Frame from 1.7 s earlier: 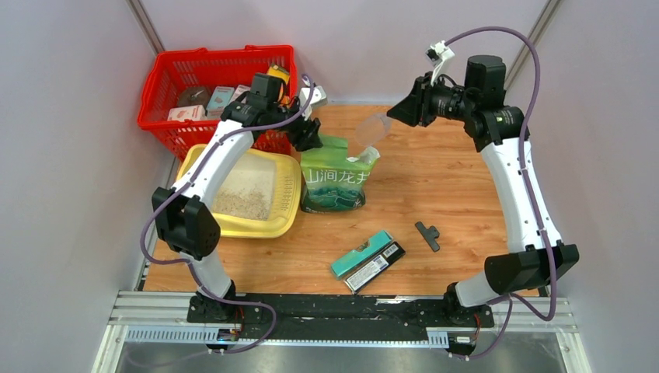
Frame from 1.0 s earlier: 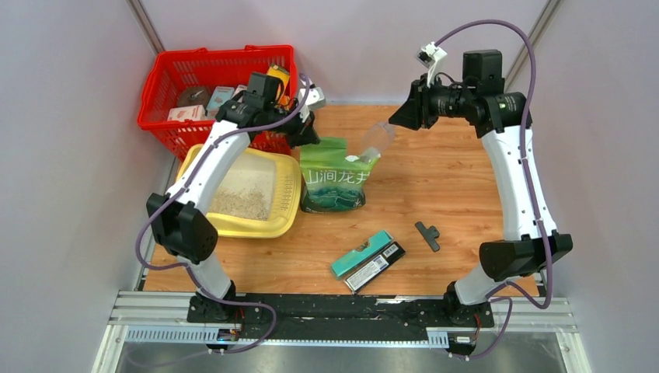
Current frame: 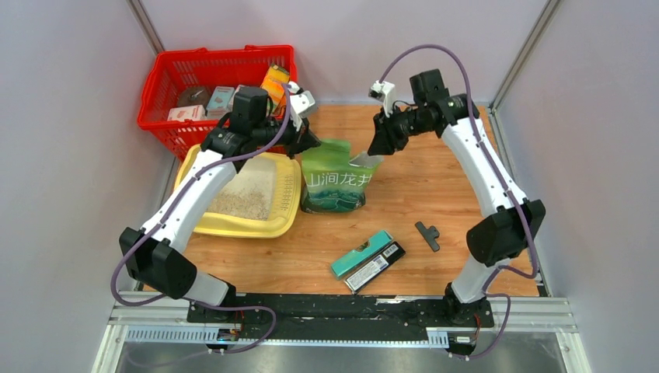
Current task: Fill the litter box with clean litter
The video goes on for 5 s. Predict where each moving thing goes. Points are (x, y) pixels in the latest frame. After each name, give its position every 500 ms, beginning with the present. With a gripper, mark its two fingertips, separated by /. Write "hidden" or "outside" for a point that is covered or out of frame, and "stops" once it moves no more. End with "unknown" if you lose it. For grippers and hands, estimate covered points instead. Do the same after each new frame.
clear plastic scoop: (368, 159) hidden hidden hidden (365, 151) (371, 150) (377, 147) (377, 144) (375, 143) (353, 144) (316, 150)
robot's left gripper: (321, 143)/(321, 143) (326, 145)/(326, 145) (328, 143)/(328, 143) (325, 144)/(325, 144) (317, 147)/(317, 147) (318, 147)/(318, 147) (318, 144)/(318, 144) (317, 144)/(317, 144) (318, 136)/(318, 136) (309, 122)/(317, 132) (248, 125)/(264, 135)
robot's right gripper: (370, 152)/(373, 149) (365, 146)/(371, 144) (351, 160)/(357, 160) (361, 148)/(365, 150) (379, 139)/(380, 143) (392, 135)/(392, 139) (406, 131)/(407, 135) (407, 127)/(407, 132) (406, 126)/(406, 130) (381, 123)/(381, 128) (338, 126)/(338, 130)

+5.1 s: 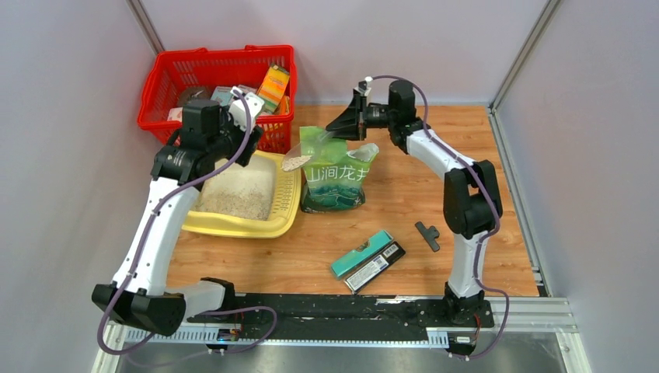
clear plastic scoop: (306, 151) (279, 163) (274, 148) (275, 126) (410, 101) (409, 187) (405, 198) (413, 191) stops
robot's left gripper: (241, 137)/(257, 147) (234, 163)/(250, 174) (231, 164)/(247, 175) (238, 162)/(254, 174) (279, 161)/(289, 174) (295, 159)/(303, 172) (296, 159)/(304, 172) (292, 156)/(303, 172) (287, 142)/(303, 155) (322, 136)/(324, 137) (318, 149)/(318, 149)
robot's right gripper: (326, 128)/(327, 133) (293, 140)/(296, 142) (273, 153)/(277, 149) (283, 125)/(287, 120) (417, 92)/(424, 90) (417, 176)/(422, 177) (420, 180)/(432, 187) (425, 158)/(447, 161) (368, 166)/(382, 154) (360, 171)/(372, 158) (366, 188)/(375, 166)

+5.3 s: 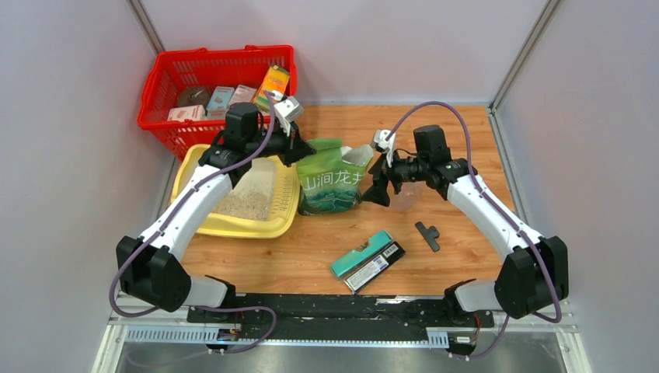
robot's left gripper: (315, 150)/(315, 150) (315, 150)/(315, 150) (315, 150)/(315, 150) (315, 151)/(315, 151) (303, 127)/(303, 127) (309, 119)/(309, 119) (335, 140)/(335, 140) (346, 149)/(346, 149) (357, 151)/(357, 151) stops
robot's right gripper: (361, 197)/(368, 173) (357, 186)/(368, 164) (349, 186)/(356, 167) (348, 174)/(351, 166) (348, 169)/(349, 168) (348, 168)/(349, 167) (347, 166)/(347, 165) (347, 167)/(347, 166) (348, 167)/(349, 165) (351, 167)/(353, 160) (359, 168)/(363, 156)

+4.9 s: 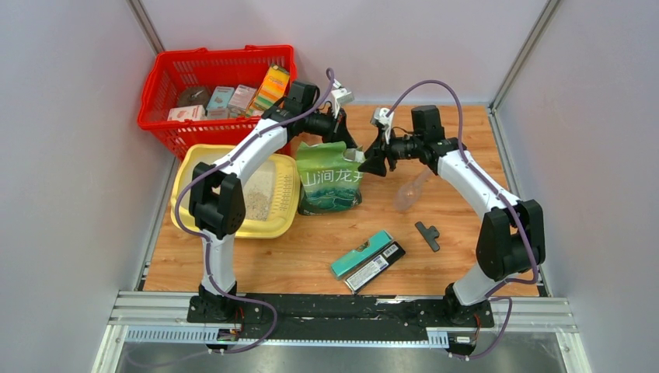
robot's left gripper: (358, 149)/(358, 149) (346, 147)/(346, 147) (354, 149)/(354, 149) (354, 149)/(354, 149) (340, 149)/(340, 149) (328, 147)/(328, 147) (310, 152)/(310, 152) (288, 166)/(290, 167) (288, 176)/(295, 183) (315, 160)/(317, 161) (317, 161)/(317, 161)
robot's right gripper: (359, 168)/(363, 157) (359, 168)/(364, 152) (356, 163)/(359, 148) (352, 160)/(354, 148) (346, 162)/(348, 152) (346, 161)/(347, 155) (343, 159)/(344, 153) (341, 158)/(342, 157) (342, 161)/(342, 161) (347, 164)/(347, 164) (349, 164)/(349, 164)

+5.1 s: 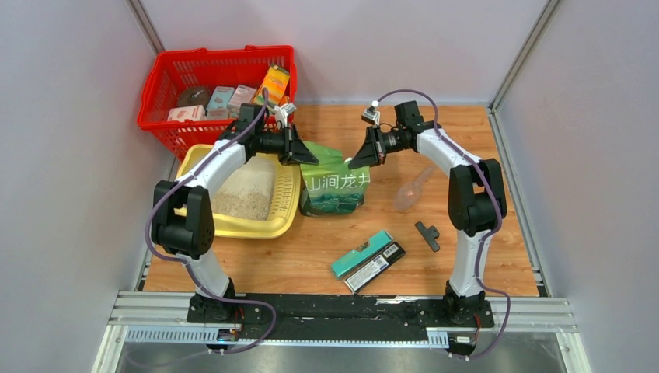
green litter bag: (335, 180) (340, 182) (342, 182) (344, 182) (344, 184) (345, 188) (345, 191) (347, 194) stops
robot's left gripper: (317, 162)/(317, 162) (315, 163)/(319, 159) (317, 168)/(319, 164) (321, 167)/(321, 167) (308, 154)/(315, 158) (344, 164)/(344, 182) (348, 171)/(347, 184) (348, 182)/(348, 182) (348, 181)/(348, 184) (365, 180)/(365, 183) (362, 177)/(361, 188)
robot's right gripper: (350, 166)/(350, 166) (358, 168)/(358, 168) (359, 170)/(359, 170) (363, 174)/(363, 174) (364, 175)/(364, 175) (364, 174)/(364, 174) (364, 173)/(364, 173) (367, 175)/(367, 175) (371, 178)/(371, 178) stops

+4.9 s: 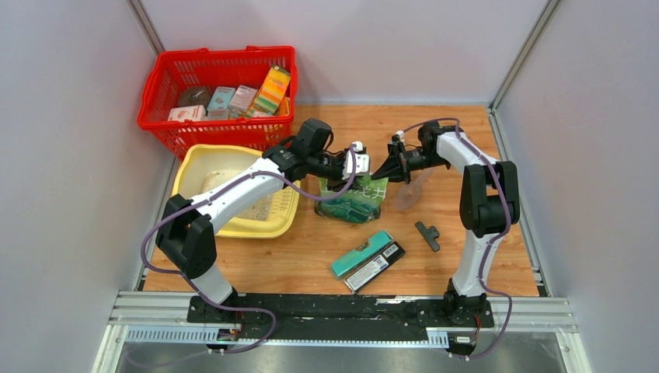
robot's left gripper: (363, 178)/(362, 188) (355, 182)/(355, 187) (353, 185)/(353, 185) (352, 184)/(352, 184) (351, 184)/(351, 184) (349, 183)/(349, 183) (347, 181)/(347, 181) (347, 181)/(347, 181) (347, 183)/(347, 183) (346, 182)/(346, 182) (340, 182)/(340, 186)
robot's right gripper: (373, 178)/(373, 178) (372, 178)/(372, 178) (391, 143)/(391, 151) (376, 197)/(378, 177) (363, 192)/(362, 172) (365, 192)/(364, 177) (363, 185)/(365, 170) (362, 187)/(364, 168) (362, 190)/(362, 171) (361, 186)/(361, 176) (364, 184)/(364, 182)

